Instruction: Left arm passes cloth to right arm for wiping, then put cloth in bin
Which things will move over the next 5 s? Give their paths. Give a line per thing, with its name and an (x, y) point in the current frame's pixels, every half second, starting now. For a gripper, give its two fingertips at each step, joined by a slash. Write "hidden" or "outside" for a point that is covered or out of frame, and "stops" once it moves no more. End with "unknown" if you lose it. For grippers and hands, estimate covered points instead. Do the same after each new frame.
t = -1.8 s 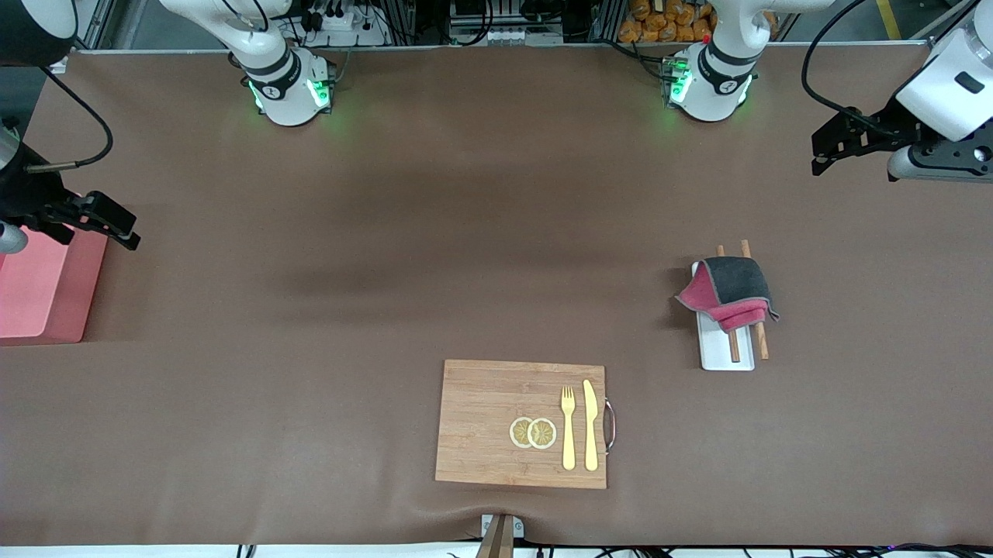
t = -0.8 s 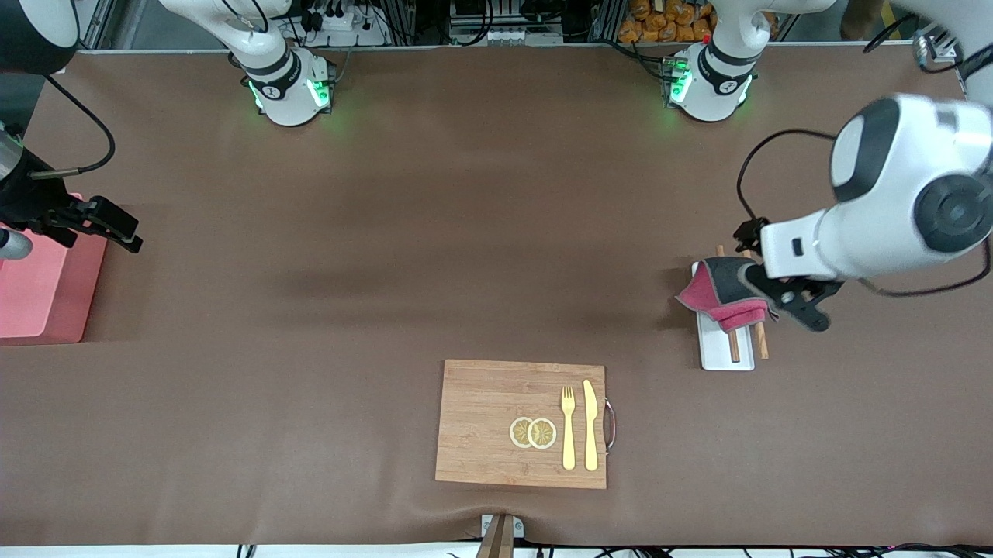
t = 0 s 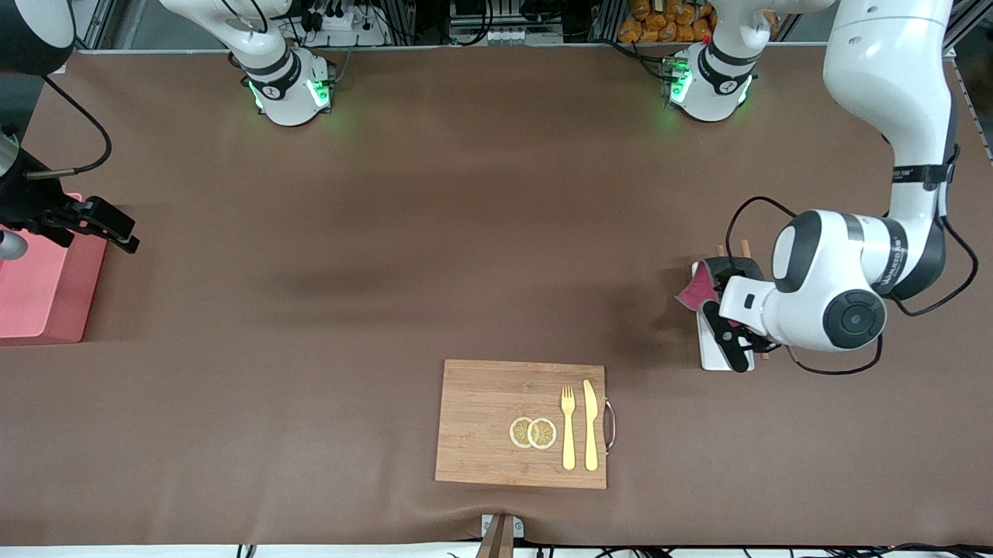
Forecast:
pink and grey cloth: (728, 291) (728, 292) (727, 294) (725, 299) (688, 295) (593, 270) (497, 259) (420, 250) (401, 247) (404, 251) (407, 255)
robot's left gripper: (718, 288)/(740, 330) (719, 286)/(738, 323) (728, 300)/(733, 307) (741, 309)/(742, 311) (712, 295)/(713, 297) (613, 262)/(614, 263) (502, 244)/(503, 245) (421, 230)/(423, 231) (395, 228)/(397, 228) stops
robot's right gripper: (73, 242)/(133, 247) (75, 243)/(134, 249) (76, 244)/(135, 250) (76, 244)/(136, 250) (76, 244)/(136, 250) (81, 242)/(139, 248) (206, 212)/(240, 242) (313, 202)/(334, 247) (364, 205)/(380, 254) (378, 204)/(392, 251) (394, 223)/(398, 235)

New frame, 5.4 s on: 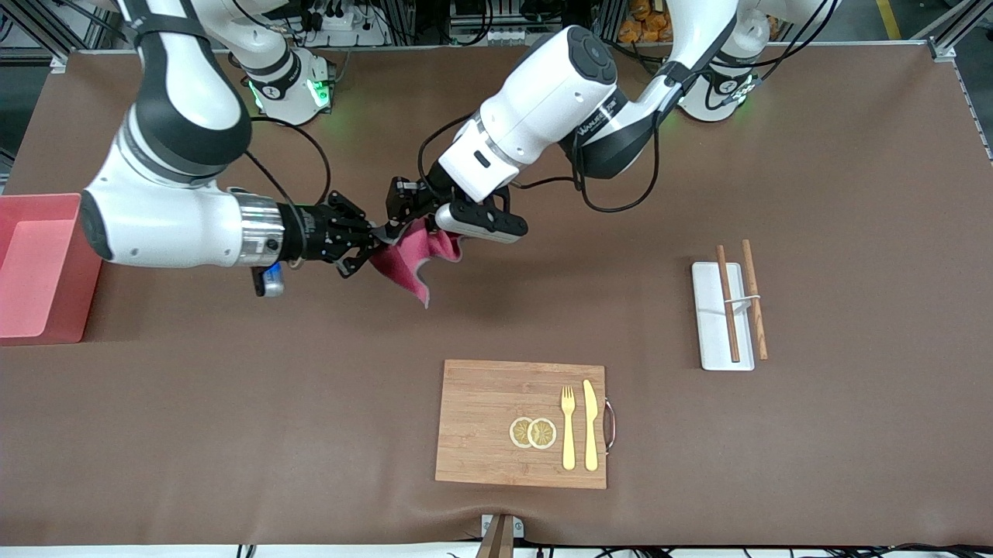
pink and grey cloth: (410, 257) (395, 275) (365, 293) (297, 296) (218, 293) (180, 292) (261, 293) (345, 295) (295, 294) (154, 270) (76, 264)
robot's left gripper: (388, 230)/(410, 235) (438, 272)/(486, 274) (584, 303)/(632, 293) (738, 277)/(792, 272) (841, 221)/(907, 227) (827, 193)/(895, 200) (827, 185)/(894, 190) (837, 185)/(905, 193) stops
robot's right gripper: (390, 234)/(390, 235) (371, 250)/(372, 251) (350, 286)/(351, 286) (208, 295)/(209, 296) (94, 289)/(95, 289) (162, 298)/(163, 299) (243, 308)/(244, 309) (327, 301)/(328, 302) (278, 285)/(279, 286) (129, 264)/(130, 264) outside

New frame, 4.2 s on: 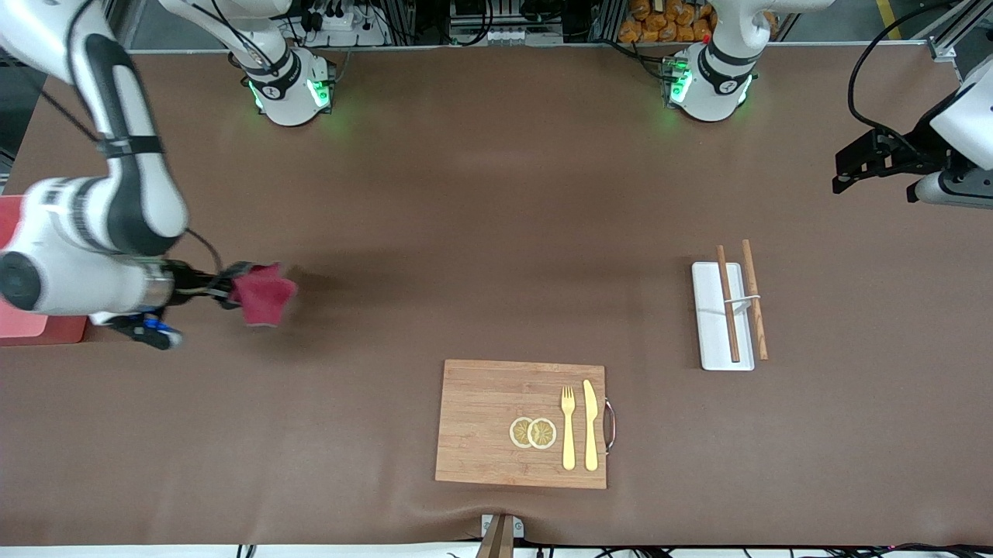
pink and grey cloth: (261, 293) (96, 258) (64, 268) (32, 277) stops
robot's right gripper: (228, 282)/(229, 282) (62, 251)/(63, 251) outside (1, 281)/(8, 278) outside/(4, 272) outside/(25, 251) (77, 275)/(124, 274) (116, 232)/(165, 239) (123, 207)/(172, 217) (54, 184)/(108, 195) (52, 227)/(109, 238)

